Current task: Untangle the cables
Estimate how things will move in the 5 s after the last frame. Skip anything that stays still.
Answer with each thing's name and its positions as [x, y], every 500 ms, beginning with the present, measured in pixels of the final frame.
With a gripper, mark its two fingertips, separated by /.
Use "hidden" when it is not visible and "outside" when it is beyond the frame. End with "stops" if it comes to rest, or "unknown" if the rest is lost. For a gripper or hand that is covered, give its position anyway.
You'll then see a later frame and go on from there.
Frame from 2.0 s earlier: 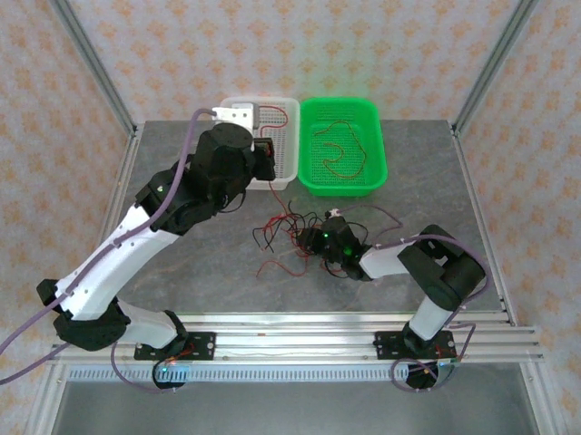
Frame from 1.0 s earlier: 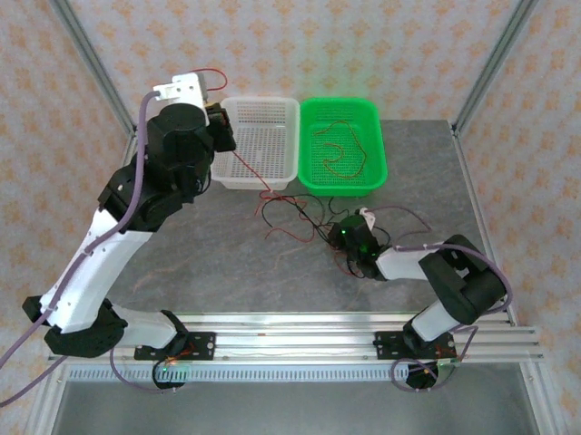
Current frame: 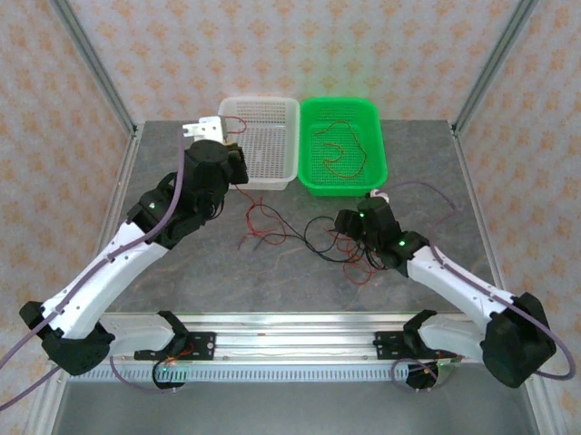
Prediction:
red cable: [244, 176] [250, 170] [255, 165] [252, 159] [250, 152] [248, 140] [246, 125] [256, 112] [313, 106] [337, 115] [340, 134]
red cable: [265, 228] [267, 230] [271, 230] [270, 231] [270, 232] [274, 233] [281, 234] [287, 236] stops
black cable: [317, 245] [318, 248] [318, 248] [318, 249] [319, 250] [321, 250] [324, 251] stops
robot's left gripper: [230, 144]/[230, 144] [237, 140]/[237, 140] [245, 136]/[245, 136] [246, 132]/[246, 132] [246, 132]/[246, 132] [221, 100]/[221, 100] [207, 88]/[207, 88] [258, 85]/[258, 85] [316, 76]/[316, 76] [349, 120]/[349, 120] [334, 144]/[348, 146]
robot's right gripper: [342, 217]/[361, 223] [301, 204]/[324, 197] [275, 189]/[289, 203] [269, 199]/[278, 221] [261, 201]/[264, 210] [271, 215]/[271, 215] [285, 222]/[291, 226] [304, 203]/[328, 209] [348, 209]/[372, 216] [356, 227]/[379, 236] [357, 230]/[380, 238]

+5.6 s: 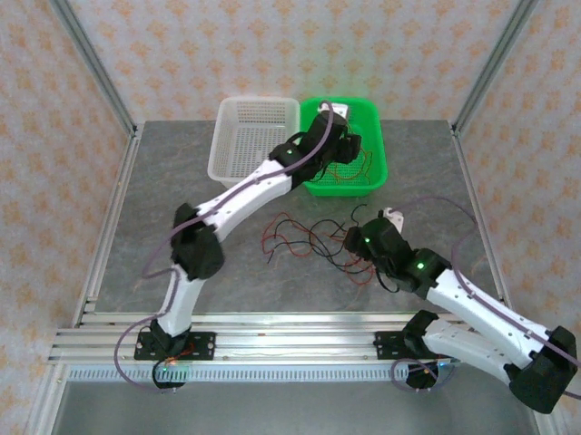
black cable: [338, 230] [338, 230] [338, 230] [338, 230] [338, 230] [336, 225] [325, 214] [314, 198] [303, 181] [286, 157] [265, 125]
robot's left gripper: [331, 136]/[352, 139] [273, 164]/[296, 165] [248, 193]/[270, 191] [250, 196]/[271, 194] [251, 196]/[273, 194] [267, 208]/[287, 211] [298, 216]/[318, 227] [288, 204]/[311, 212] [271, 197]/[294, 200] [250, 218]/[275, 221] [232, 225]/[256, 224]
robot's right gripper: [353, 234]/[375, 242] [345, 235]/[364, 242] [347, 234]/[364, 240] [345, 225]/[356, 228] [348, 224]/[348, 224] [341, 195]/[341, 195] [328, 174]/[328, 175] [324, 158]/[324, 158] [323, 131]/[323, 131] [309, 90]/[309, 90] [279, 59]/[279, 59]

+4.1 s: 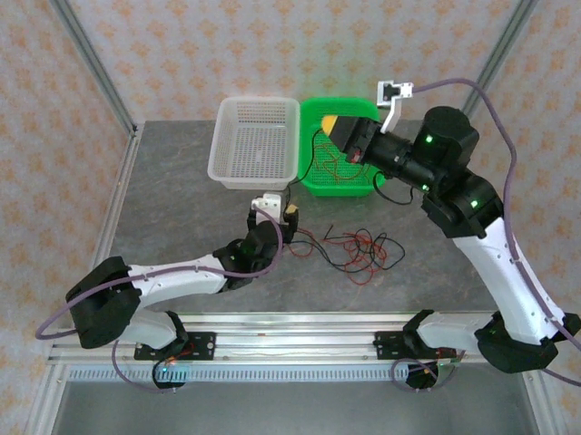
black cable: [300, 178] [282, 152] [265, 125] [265, 132] [262, 161] stops
robot's left gripper: [267, 203]/[290, 206] [245, 218]/[270, 220] [230, 226]/[253, 225] [219, 230]/[241, 228] [215, 229]/[237, 226] [212, 227]/[235, 223] [216, 229]/[239, 225] [221, 232]/[244, 227] [228, 237]/[251, 232] [245, 251]/[265, 249] [260, 254]/[282, 253]
robot's right gripper: [324, 121]/[324, 121] [302, 83]/[302, 83] [277, 56]/[278, 56] [265, 78]/[265, 78] [266, 127]/[266, 127] [262, 143]/[269, 142] [257, 144]/[278, 141] [262, 151]/[287, 145] [275, 137]/[302, 133] [319, 185]/[345, 186] [324, 204]/[348, 206]

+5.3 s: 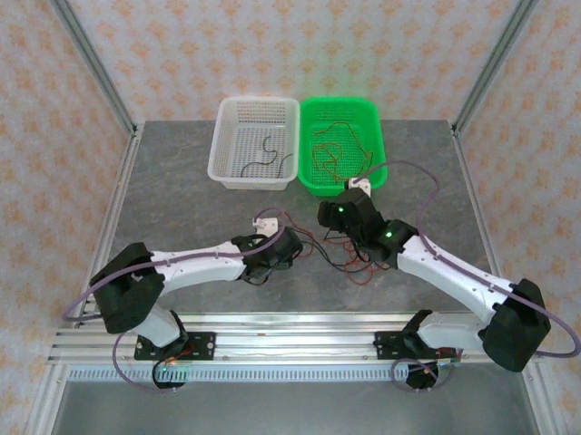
red cable: [287, 236] [288, 236] [289, 235] [293, 235] [296, 227] [295, 192] [297, 161] [311, 142] [331, 135] [345, 146] [348, 155]
robot's left gripper: [263, 253]/[284, 252] [263, 251]/[277, 250] [271, 245]/[272, 245] [276, 225]/[276, 225] [282, 189]/[282, 189] [281, 148]/[281, 148] [276, 113]/[276, 113] [291, 79]/[291, 79] [330, 77]/[330, 77] [354, 96]/[354, 96] [350, 126]/[350, 126]
robot's right gripper: [326, 207]/[350, 209] [328, 207]/[352, 210] [329, 208]/[353, 211] [321, 217]/[344, 220] [315, 228]/[330, 232] [310, 240]/[320, 244] [312, 241]/[321, 244] [317, 245]/[330, 250] [329, 240]/[346, 245] [337, 245]/[355, 250] [342, 247]/[360, 253]

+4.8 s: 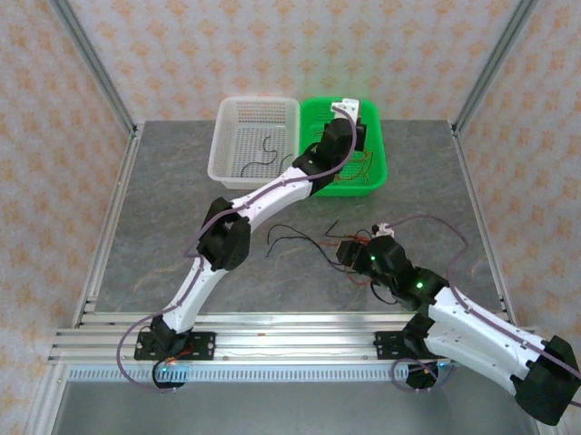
red cable: [361, 248] [361, 248] hidden hidden hidden hidden hidden [360, 248] [351, 242] [341, 237] [337, 226]
robot's left gripper: [352, 115]/[352, 115] [344, 139]/[347, 140] [334, 151]/[352, 154] [320, 143]/[341, 146] [285, 173]/[306, 175] [271, 182]/[292, 184] [263, 182]/[285, 182] [260, 187]/[281, 188] [286, 206]/[306, 214] [313, 212]/[333, 223] [322, 195]/[344, 203]
robot's right gripper: [342, 246]/[359, 253] [344, 247]/[362, 254] [350, 247]/[369, 255] [349, 247]/[366, 253] [342, 245]/[356, 249] [343, 245]/[354, 248] [345, 244]/[346, 244] [340, 228]/[341, 228] [331, 200]/[331, 200] [333, 186]/[333, 186] [336, 184]/[336, 184]

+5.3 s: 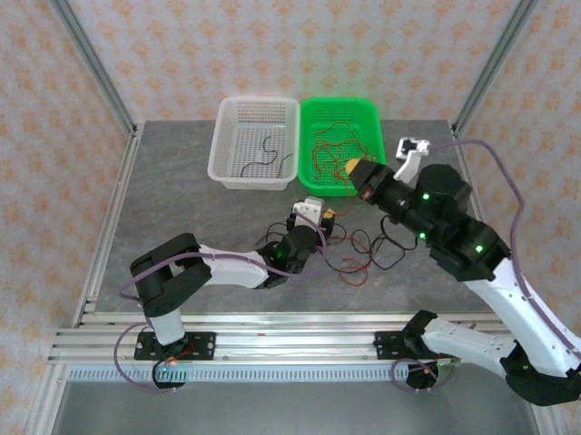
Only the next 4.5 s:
red cable: [340, 210] [340, 172] [384, 174] [357, 138] [350, 150] [343, 161] [340, 165] stops
robot's left gripper: [309, 205]/[328, 210] [276, 222]/[294, 224] [268, 222]/[287, 224] [252, 206]/[274, 207] [228, 212]/[250, 211] [219, 219]/[241, 218] [218, 223]/[240, 221] [227, 222]/[249, 221] [240, 222]/[262, 221] [259, 225]/[279, 224]
robot's right gripper: [350, 164]/[350, 164] [374, 120]/[374, 120] [389, 85]/[389, 85] [373, 63]/[373, 63] [358, 73]/[358, 73] [341, 121]/[341, 121] [332, 152]/[333, 152] [330, 160]/[333, 161] [322, 155]/[348, 161] [334, 149]/[364, 156]

